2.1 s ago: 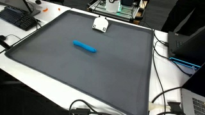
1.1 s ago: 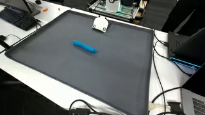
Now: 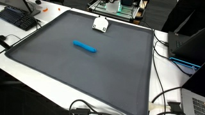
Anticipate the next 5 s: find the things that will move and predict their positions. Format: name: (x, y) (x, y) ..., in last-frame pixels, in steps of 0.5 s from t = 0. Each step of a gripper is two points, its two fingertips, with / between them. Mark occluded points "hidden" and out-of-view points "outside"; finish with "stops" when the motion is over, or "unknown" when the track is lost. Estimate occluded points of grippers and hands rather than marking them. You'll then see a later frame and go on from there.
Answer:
white dough scraper: (100, 24) (100, 24) (100, 24) (100, 24) (100, 24) (100, 24) (100, 24) (99, 24) (99, 24) (97, 21) (97, 18)
gripper: outside/(106, 3) (104, 2)/(107, 8) (103, 11)/(104, 18) (103, 16)/(103, 23) (103, 18)/(102, 24) (102, 19)/(101, 25) (102, 21)/(101, 26) (101, 24)/(101, 25) (100, 25)/(100, 25) (98, 22)/(98, 22) (99, 20)/(99, 20)

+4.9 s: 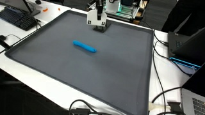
white dough scraper: (97, 18) (99, 24) (100, 32) (99, 35) (98, 37) (96, 40) (91, 45) (89, 47) (90, 47) stops
gripper: (99, 20)/(99, 20) (101, 25)/(102, 25) (102, 34)/(102, 34) (102, 35)/(102, 35) (102, 35)/(103, 35) (97, 38)/(97, 38) (92, 42)/(93, 42) (91, 44)/(92, 44) (91, 45)/(92, 45) stops

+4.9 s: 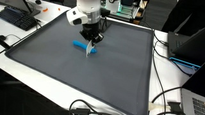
white dough scraper: (90, 48) (93, 48) (94, 49) (88, 46) (86, 45) (85, 45) (85, 45) (86, 46) (86, 46) (88, 46) (88, 45)
gripper: (92, 45)/(93, 46) (95, 45)/(95, 46) (97, 45)/(97, 46) (89, 43)/(90, 43) (86, 42)/(87, 42) (87, 42)/(87, 42) (87, 43)/(88, 43) (88, 43)/(88, 43) (89, 44)/(89, 44) (90, 44)/(91, 44) (90, 43)/(91, 43)

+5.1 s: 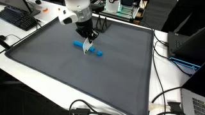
white dough scraper: (88, 45) (84, 42) (81, 41) (82, 42) (83, 43) (84, 43) (83, 42) (80, 41) (77, 39) stops
gripper: (90, 42)/(90, 42) (85, 39)/(85, 39) (83, 38)/(83, 39) (84, 39)/(84, 39) (84, 41)/(85, 41) (86, 41)/(86, 41) (86, 41)/(87, 41) (83, 39)/(83, 39) (78, 37)/(78, 37) (78, 37)/(78, 37) (79, 38)/(80, 38)

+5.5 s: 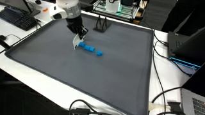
white dough scraper: (79, 40) (79, 40) (80, 39) (82, 36) (85, 29) (92, 22) (97, 20) (98, 20) stops
gripper: (80, 39)/(81, 39) (81, 39)/(81, 39) (82, 38)/(82, 38) (84, 35)/(84, 35) (87, 28)/(88, 28) (95, 21)/(95, 22) (99, 20)/(99, 20) (100, 20)/(101, 21) (100, 20)/(100, 21) (101, 21)/(101, 22) (100, 22)/(100, 23)

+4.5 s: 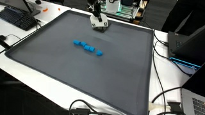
gripper: (101, 21)/(101, 21) (100, 22)/(100, 23) (99, 23)/(99, 23) (99, 24)/(99, 25) (99, 25)/(99, 25) (100, 25)/(100, 26) (101, 25)/(100, 27) (101, 19)/(99, 24) (100, 12)/(102, 16) (97, 7)/(104, 10) (95, 8)/(107, 10)

